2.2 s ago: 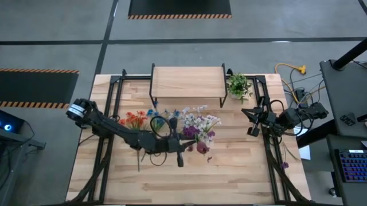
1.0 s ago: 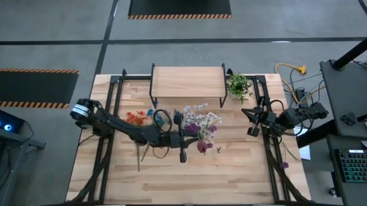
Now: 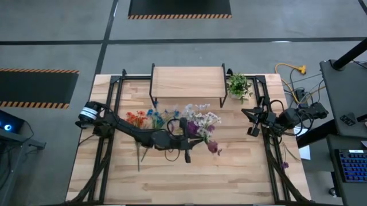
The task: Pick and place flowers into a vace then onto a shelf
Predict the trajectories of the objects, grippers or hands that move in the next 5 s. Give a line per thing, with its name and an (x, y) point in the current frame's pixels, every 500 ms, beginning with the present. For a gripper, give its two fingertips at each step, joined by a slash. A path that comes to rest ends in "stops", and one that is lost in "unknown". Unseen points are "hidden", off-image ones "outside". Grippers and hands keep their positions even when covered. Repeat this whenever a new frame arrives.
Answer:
purple flower bunch: (204, 137) (202, 137) (199, 135) (198, 134) (196, 131) (196, 129) (198, 130) (198, 131) (196, 128) stops
white flower bunch: (207, 124) (207, 124) (207, 123) (207, 122) (205, 117) (202, 114) (205, 118) stops
robot's left gripper: (206, 138)/(206, 138) (205, 138)/(205, 138) (204, 136)/(204, 136) (204, 135)/(204, 135) (203, 129)/(204, 136) (202, 130)/(203, 140) (204, 134)/(204, 144) (203, 135)/(204, 146) (202, 133)/(202, 147) stops

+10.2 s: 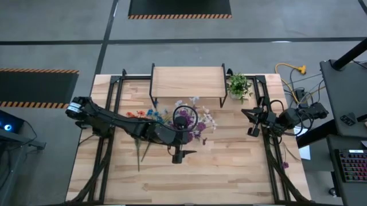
purple flower bunch: (191, 126) (192, 125) (192, 126) (192, 128) (192, 134) (192, 133) (189, 129) (191, 126) stops

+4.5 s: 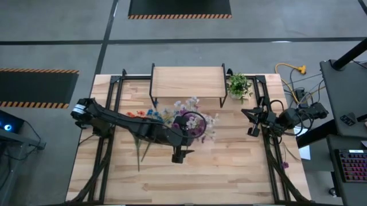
purple flower bunch: (189, 125) (190, 124) (192, 123) (192, 120) (192, 120) (192, 124) (193, 127) (193, 130) (192, 133) stops
white flower bunch: (204, 126) (206, 129) (206, 136) (204, 144) (203, 145) stops
pale blue flower bunch: (180, 112) (180, 111) (178, 110) (176, 108) (175, 107) (176, 109) (177, 113) (174, 117) (173, 121) (174, 125) (174, 125)
robot's left gripper: (198, 135)/(196, 150) (199, 136)/(197, 151) (200, 135)/(198, 150) (200, 132)/(198, 148) (200, 133)/(198, 149) (199, 136)/(195, 153) (199, 141)/(193, 158) (197, 140)/(190, 157) (196, 121)/(194, 140) (182, 98)/(186, 115) (158, 90)/(167, 102)

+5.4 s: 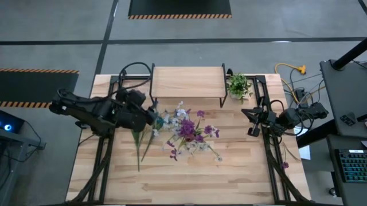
pale blue flower bunch: (174, 124) (180, 119) (182, 121) stops
robot's left gripper: (146, 94)/(156, 102) (147, 109)/(157, 116) (144, 107)/(154, 114) (142, 105)/(152, 112) (143, 106)/(152, 112) (143, 106)/(152, 113) (143, 104)/(153, 111) (153, 105)/(159, 115) (147, 115)/(147, 116) (141, 115)/(141, 115) (140, 115)/(140, 115)
robot's right gripper: (241, 110)/(241, 110) (240, 111)/(241, 111) (230, 124)/(231, 116) (222, 131)/(223, 120) (215, 137)/(216, 126) (202, 141)/(204, 128) (196, 139)/(198, 127) stops

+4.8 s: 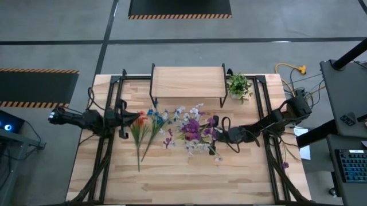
purple flower bunch: (192, 130) (192, 130) (192, 129) (192, 130) (193, 135) (197, 140) (201, 142) (202, 143) (202, 142) (202, 140) (200, 139)
white flower bunch: (201, 147) (201, 147) (201, 146) (202, 146) (204, 149) (211, 151) (217, 149) (216, 150) (217, 149) (217, 148) (215, 146)
pale blue flower bunch: (183, 121) (183, 121) (184, 120) (184, 120) (182, 125) (182, 133) (185, 138) (186, 141) (186, 140) (185, 138) (184, 136)
robot's right gripper: (195, 139)/(197, 127) (195, 137)/(197, 126) (193, 138)/(196, 126) (194, 135)/(195, 129) (194, 138)/(194, 132) (194, 144)/(192, 138) (196, 144)/(193, 139) (198, 147)/(194, 142) (198, 146)/(194, 140) (197, 144)/(192, 137) (197, 143)/(192, 133)

